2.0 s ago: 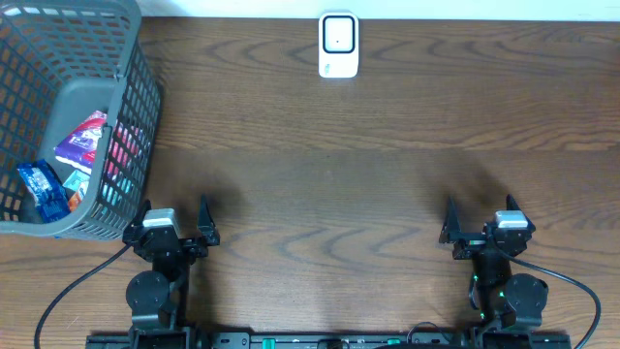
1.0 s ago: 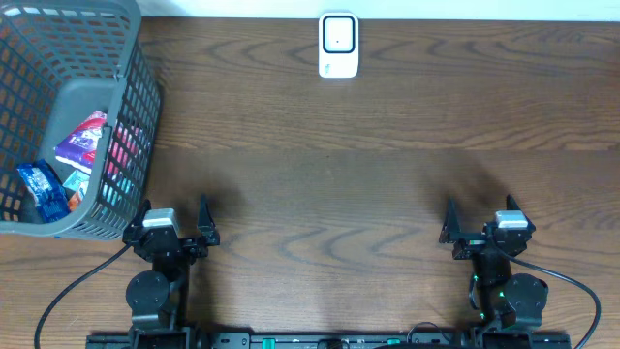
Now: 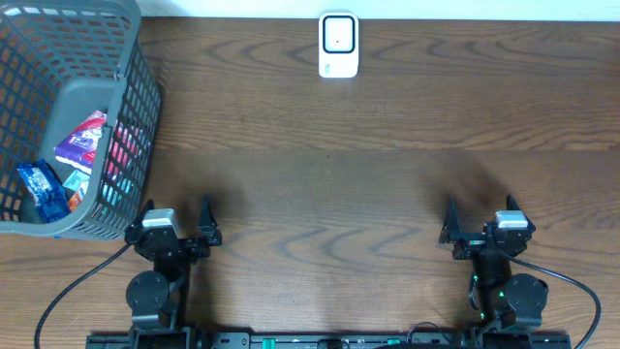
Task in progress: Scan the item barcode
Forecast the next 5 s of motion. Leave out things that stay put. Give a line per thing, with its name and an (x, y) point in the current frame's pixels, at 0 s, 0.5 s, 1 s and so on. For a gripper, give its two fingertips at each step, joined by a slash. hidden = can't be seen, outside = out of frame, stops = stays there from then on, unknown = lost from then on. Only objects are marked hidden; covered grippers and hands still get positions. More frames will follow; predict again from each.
left gripper: (151, 199)/(206, 195) (175, 186)/(219, 200) (184, 160)/(218, 192) (211, 110)/(236, 151) (173, 66)/(190, 102) (91, 26)/(101, 46) (54, 29)/(64, 44) (48, 62)/(61, 76) (41, 95)/(57, 109) (53, 121)/(70, 135) (69, 123)/(83, 141)

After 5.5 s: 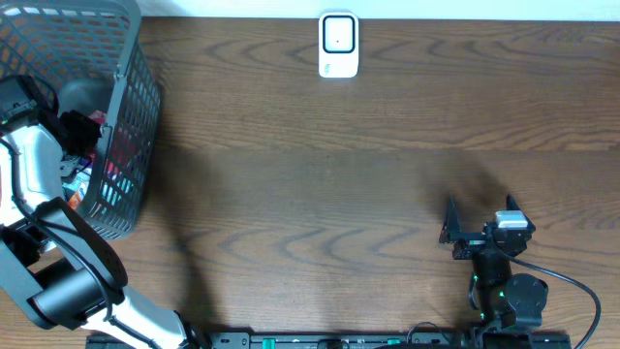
pink and purple pack: (97, 145) (97, 144) (50, 95) (107, 76) (267, 89) (360, 120) (381, 145) (381, 145) (381, 145) (382, 145) (391, 145)
left gripper: (84, 126)/(95, 147) (85, 138)/(91, 147) (41, 111)/(48, 119) (85, 93)/(95, 105) (243, 93)/(246, 106) (346, 112)/(347, 123) (383, 122)/(385, 137) (273, 78)/(273, 99) (310, 106)/(309, 127) (345, 128)/(343, 151) (372, 129)/(370, 153)

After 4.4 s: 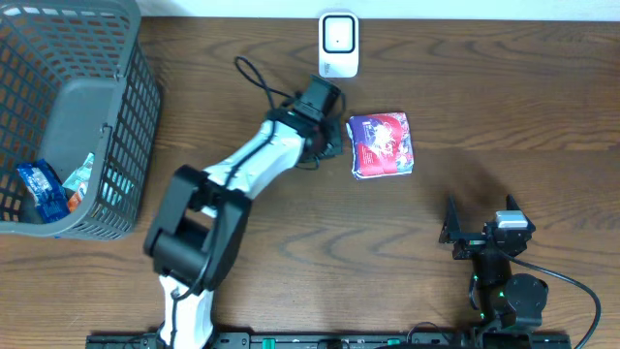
pink and purple pack: (381, 145) (388, 145) (402, 143) (402, 143) (407, 143) (415, 143) stops
left gripper: (339, 128)/(337, 150) (369, 130)/(367, 153) (383, 126)/(382, 150) (378, 128)/(376, 152) (381, 129)/(378, 152) (342, 125)/(343, 148) (228, 119)/(234, 139) (115, 112)/(125, 131) (57, 120)/(69, 138) (80, 144)/(87, 166) (80, 157)/(84, 181)

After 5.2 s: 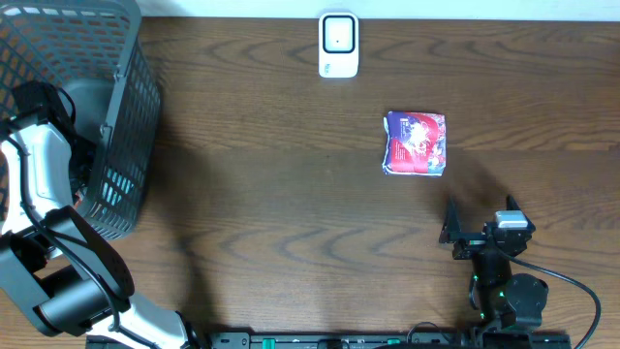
small orange packet: (81, 198) hidden hidden hidden (158, 94) (280, 101) (360, 132) (370, 164) stops
left gripper: (80, 161)/(82, 186) (81, 168)/(82, 191) (79, 171)/(80, 190) (66, 144)/(72, 162) (134, 105)/(138, 130) (283, 98)/(275, 122) (365, 123)/(354, 141) (375, 145)/(360, 161) (364, 142)/(352, 165) (361, 149)/(357, 177) (370, 155)/(365, 184)

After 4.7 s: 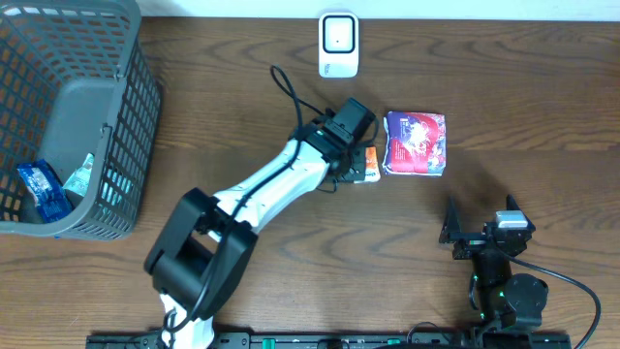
small orange packet: (365, 165) (369, 160) (374, 144) hidden hidden hidden hidden hidden (371, 143) stops
left gripper: (363, 150)/(359, 178) (375, 160)/(370, 188) (385, 155)/(373, 183) (384, 150)/(372, 177) (383, 145)/(372, 172) (382, 141)/(371, 166) (259, 125)/(258, 148) (136, 110)/(145, 131) (69, 114)/(82, 135) (82, 142)/(87, 168) (86, 154)/(85, 183)

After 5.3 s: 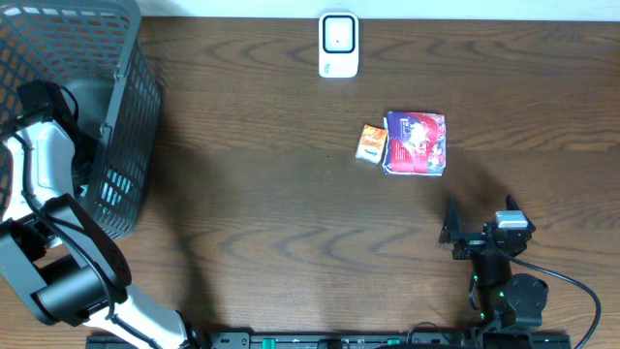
pink and purple pack: (415, 143) (415, 143) (415, 143) (415, 143) (415, 143) (415, 143) (415, 143) (415, 143) (427, 146) (432, 147) (432, 147)
small orange packet: (371, 143) (371, 143) (371, 143) (371, 143) (371, 143) (371, 143) (371, 143) (371, 143) (386, 148) (392, 150) (391, 150)
light teal packet: (97, 181) (98, 182) (97, 185) (52, 148) (131, 93) (252, 98) (323, 132) (329, 138) (358, 142) (366, 144) (362, 144)
left gripper: (87, 153)/(85, 181) (91, 168)/(87, 188) (91, 177)/(88, 188) (60, 144)/(60, 155) (135, 101)/(139, 112) (252, 102)/(252, 113) (326, 128)/(324, 141) (338, 133)/(335, 155) (366, 137)/(361, 161) (377, 137)/(372, 162) (377, 134)/(373, 159)

